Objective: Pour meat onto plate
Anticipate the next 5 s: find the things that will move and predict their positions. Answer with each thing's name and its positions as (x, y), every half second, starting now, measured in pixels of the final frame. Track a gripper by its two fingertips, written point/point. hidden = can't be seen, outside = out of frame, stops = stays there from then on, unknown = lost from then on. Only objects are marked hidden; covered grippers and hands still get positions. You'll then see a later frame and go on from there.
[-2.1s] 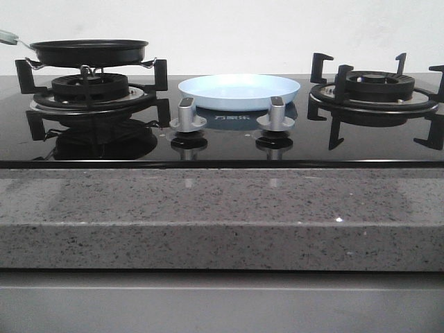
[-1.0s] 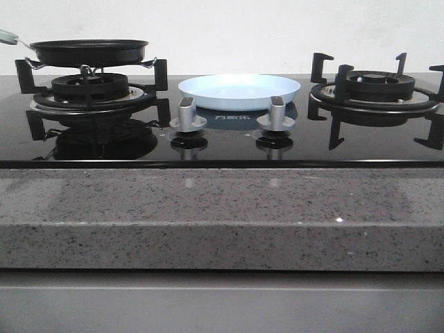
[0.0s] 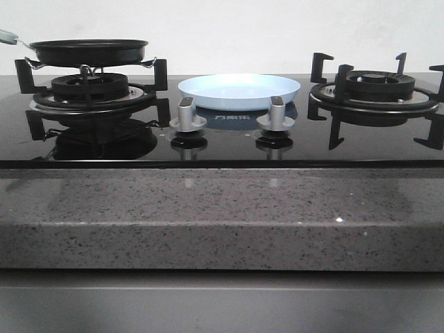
light blue plate: (239, 92) (239, 92) (239, 92) (239, 92) (239, 92) (239, 92) (237, 92) (236, 95) (233, 60) (225, 50) (237, 97)
robot's right gripper: outside outside outside outside (339, 17)/(373, 23) (299, 62)/(317, 64) (285, 85)/(299, 88) (287, 84)/(289, 85) (290, 28)/(292, 29) (300, 24)/(302, 25) (311, 70)/(314, 71)

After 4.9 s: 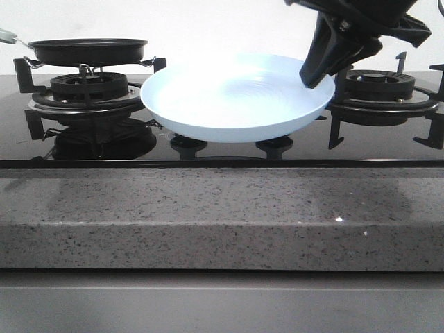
black frying pan: (82, 51) (82, 51) (82, 51) (82, 51) (82, 51) (82, 51) hidden hidden (177, 0) (198, 17) (211, 21)
brown meat pieces: hidden hidden hidden hidden hidden hidden hidden hidden hidden (198, 28) (211, 67)
robot's left gripper: outside outside outside outside outside/(7, 8) (2, 38)/(13, 10) (8, 22)/(11, 13) outside outside outside outside

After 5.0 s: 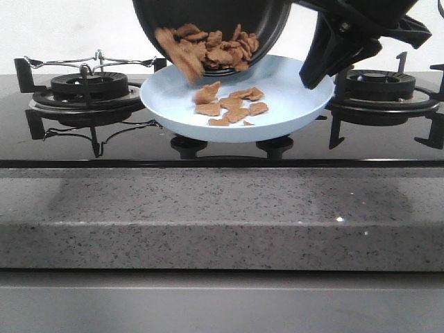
black frying pan: (212, 21) (209, 18) (202, 9) (151, 7) (85, 15) (83, 36) (87, 49) stops
brown meat pieces: (212, 68) (214, 91) (214, 97) (214, 97) (214, 97) (214, 97) (214, 97) (214, 97) (214, 98) (214, 98) (214, 92)
robot's left gripper: outside outside outside outside outside (5, 3)/outside (12, 30)/(16, 11) outside outside outside outside

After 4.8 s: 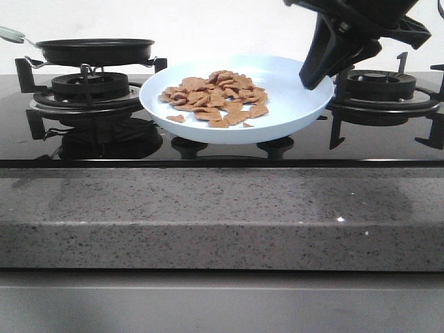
light blue plate: (237, 99) (237, 81) (240, 45) (236, 70) (232, 94) (232, 96) stops
brown meat pieces: (214, 98) (215, 79) (219, 44) (219, 68) (218, 90) (216, 93) stops
robot's right gripper: (311, 72)/(314, 73) (311, 72)/(314, 73) (319, 6)/(321, 7) (290, 50)/(292, 51) (282, 71)/(294, 75) (287, 12)/(310, 20) outside outside outside outside outside

